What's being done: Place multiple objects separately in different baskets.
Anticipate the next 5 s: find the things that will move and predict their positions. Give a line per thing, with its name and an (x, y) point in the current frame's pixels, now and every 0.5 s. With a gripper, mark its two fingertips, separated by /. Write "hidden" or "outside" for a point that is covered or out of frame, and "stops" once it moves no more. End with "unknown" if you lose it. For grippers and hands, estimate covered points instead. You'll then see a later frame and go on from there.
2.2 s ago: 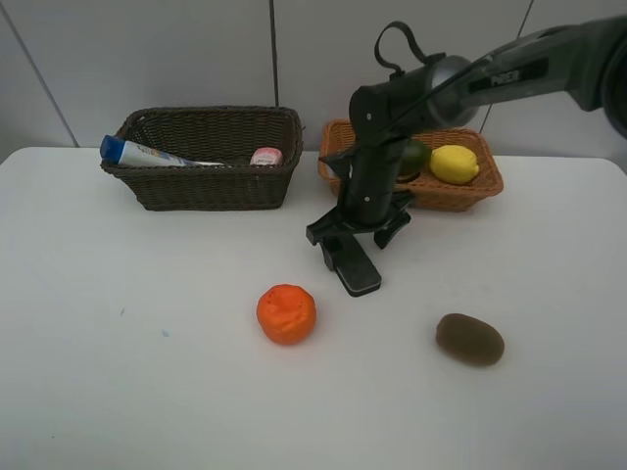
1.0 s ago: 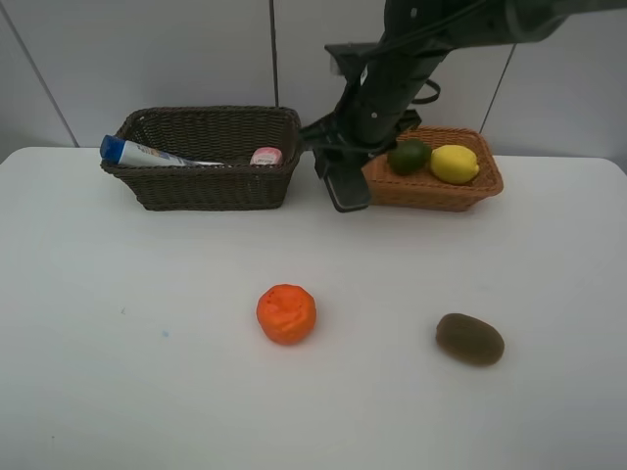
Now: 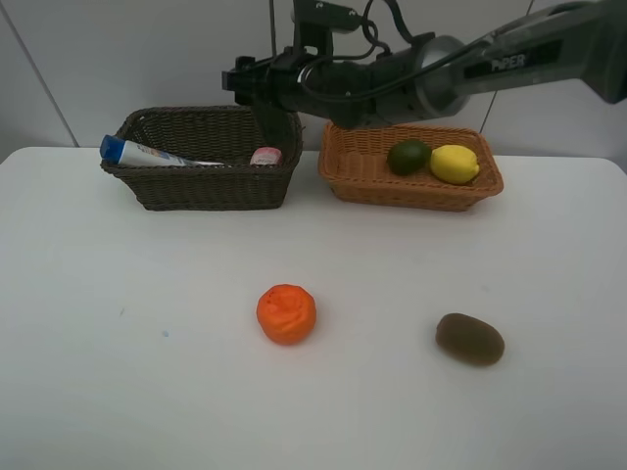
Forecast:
black and blue board eraser: (275, 127) (260, 151) (251, 164) stops
orange fruit: (286, 314) (286, 314) (286, 314) (286, 314) (286, 314) (286, 316) (286, 317) (288, 318) (334, 160) (410, 158) (408, 169)
black robot gripper: (259, 114)/(287, 114) (275, 148)/(324, 138) (304, 191)/(367, 172) (299, 276)/(364, 242) (268, 327)/(330, 283) (261, 340)/(317, 296) (265, 353)/(315, 310) (273, 354)/(313, 315) (308, 181)/(359, 151) (387, 165)/(437, 149) (403, 168)/(459, 161)

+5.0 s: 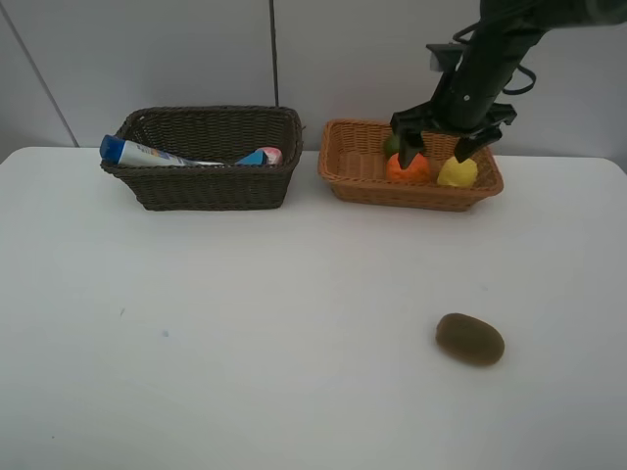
brown kiwi: (469, 340) (469, 340) (469, 340) (469, 340) (469, 340) (469, 340) (469, 340) (470, 338) (474, 334) (466, 276) (455, 167)
black robot gripper: (404, 168)/(460, 162) (444, 185)/(510, 178) (460, 307)/(535, 307) (462, 321)/(509, 312) (478, 350)/(521, 348) (469, 361)/(509, 358) (462, 367)/(500, 363) (458, 370)/(495, 365) (460, 363)/(497, 355) (449, 300)/(485, 285) (436, 184)/(469, 170)

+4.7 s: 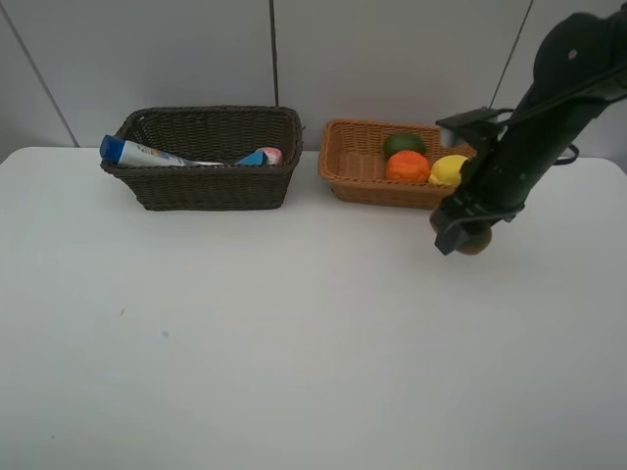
brown kiwi: (461, 231) (450, 122) (452, 140) (454, 153) stops
black robot gripper: (443, 252)/(476, 234) (431, 136)/(465, 124) (428, 138)/(470, 125) (440, 140)/(490, 129) (488, 139)/(547, 140) outside outside outside outside outside outside

